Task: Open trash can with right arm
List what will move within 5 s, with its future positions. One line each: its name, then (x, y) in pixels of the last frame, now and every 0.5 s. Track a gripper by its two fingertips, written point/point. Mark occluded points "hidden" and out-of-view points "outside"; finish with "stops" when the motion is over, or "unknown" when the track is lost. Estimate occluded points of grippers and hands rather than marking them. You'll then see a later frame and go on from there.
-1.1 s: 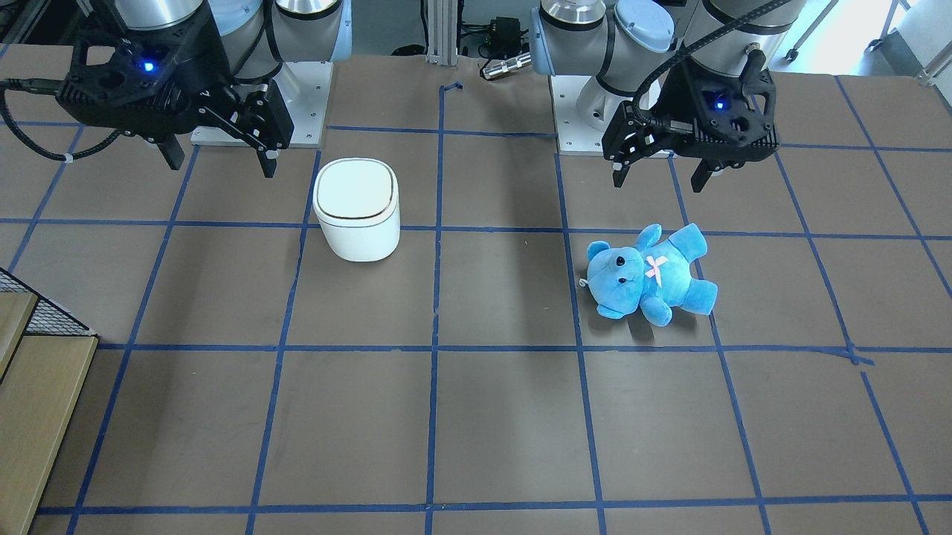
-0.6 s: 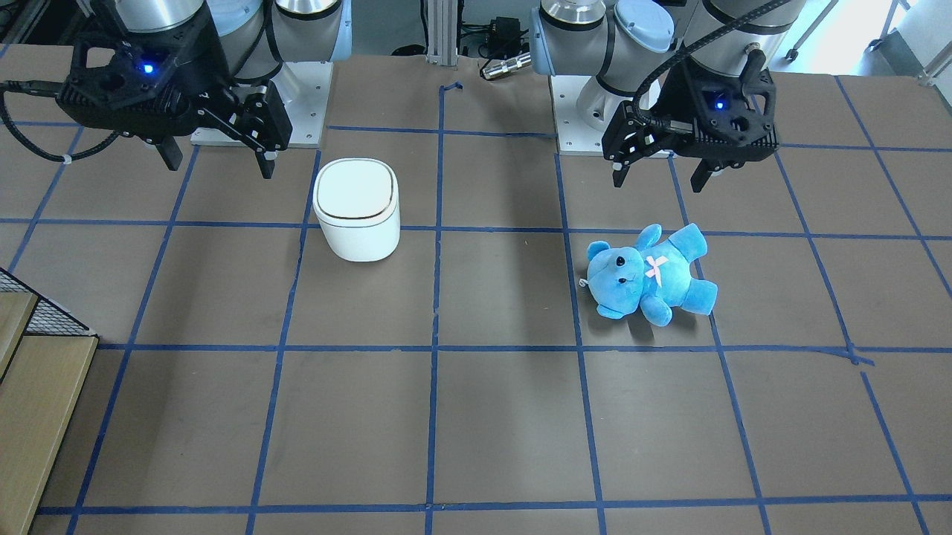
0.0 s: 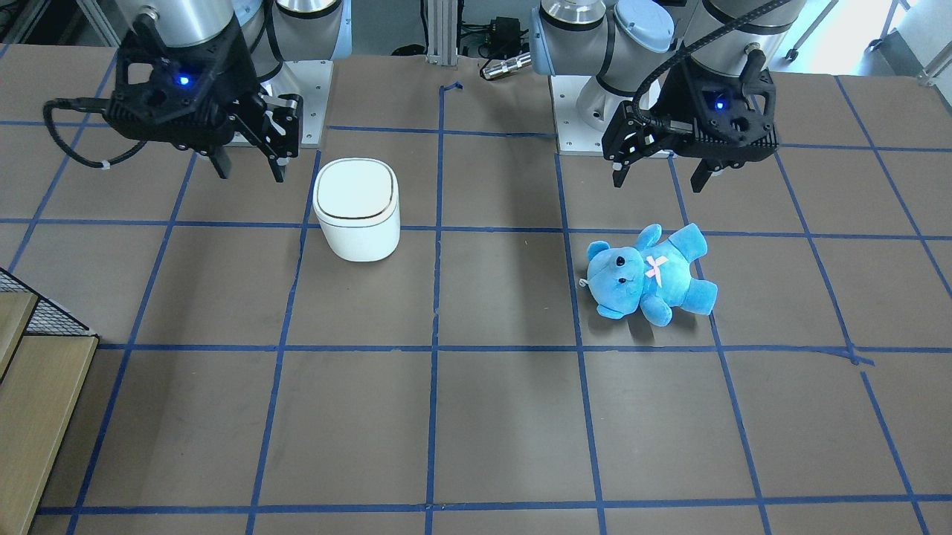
left gripper: (225, 178)/(280, 181) (272, 189)/(302, 190) (317, 199)/(325, 199) (328, 201)/(334, 201) (331, 204)/(337, 204) (308, 198)/(330, 199) (265, 184)/(315, 188) (221, 170)/(300, 177) (202, 168)/(290, 175) (192, 170)/(282, 177) (184, 171)/(275, 178)

